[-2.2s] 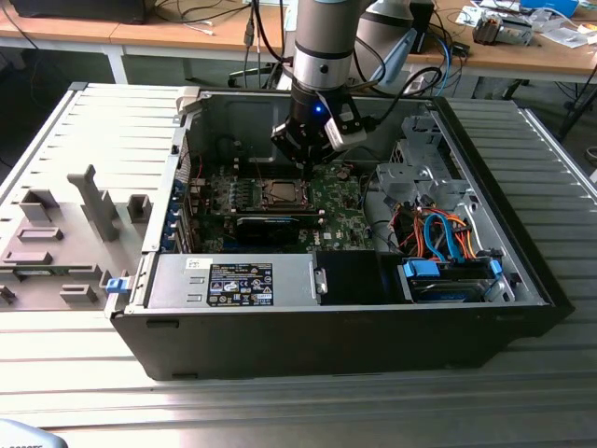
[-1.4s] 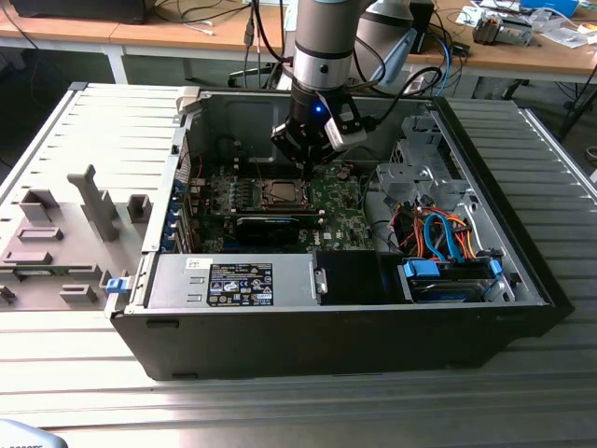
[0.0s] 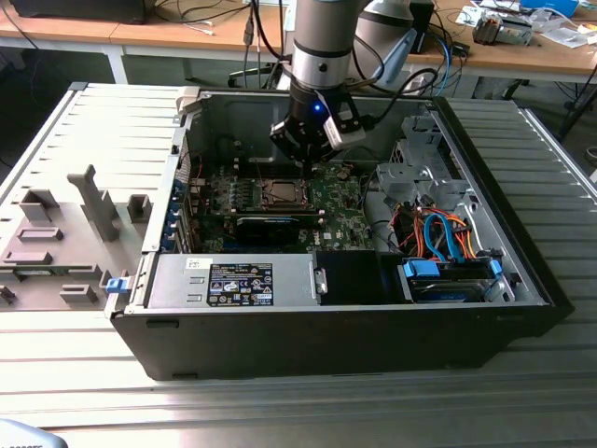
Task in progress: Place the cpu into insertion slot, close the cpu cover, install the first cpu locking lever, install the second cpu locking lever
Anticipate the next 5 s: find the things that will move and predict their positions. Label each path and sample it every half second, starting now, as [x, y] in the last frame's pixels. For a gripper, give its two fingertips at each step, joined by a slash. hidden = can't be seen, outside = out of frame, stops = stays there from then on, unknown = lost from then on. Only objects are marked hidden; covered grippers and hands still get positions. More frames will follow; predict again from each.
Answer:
gripper: [307, 178]/[306, 178] [304, 178]/[304, 178] [302, 178]/[302, 178] [300, 178]/[300, 178] [297, 178]/[297, 178] [295, 178]/[295, 178] [293, 178]/[293, 178] [291, 178]/[290, 178] [289, 178]/[288, 178] stops

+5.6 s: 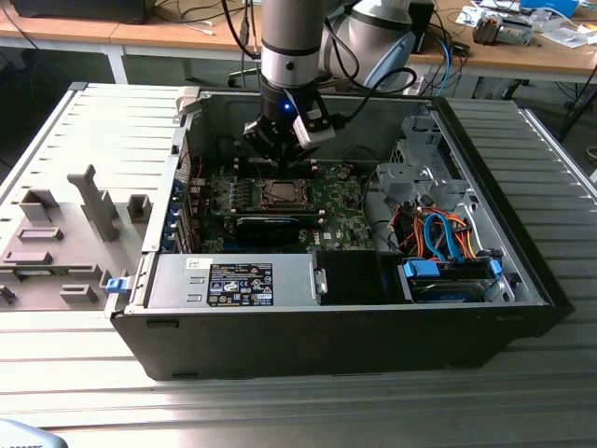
gripper: [282, 178]/[282, 178] [281, 178]/[280, 178] [279, 178]/[279, 178] [277, 178]/[277, 178] [276, 178]/[275, 178] [275, 178]/[275, 178] [273, 178]/[272, 178] [270, 176]/[269, 176] [268, 172]/[268, 172] [264, 171]/[263, 171] [258, 170]/[258, 170]

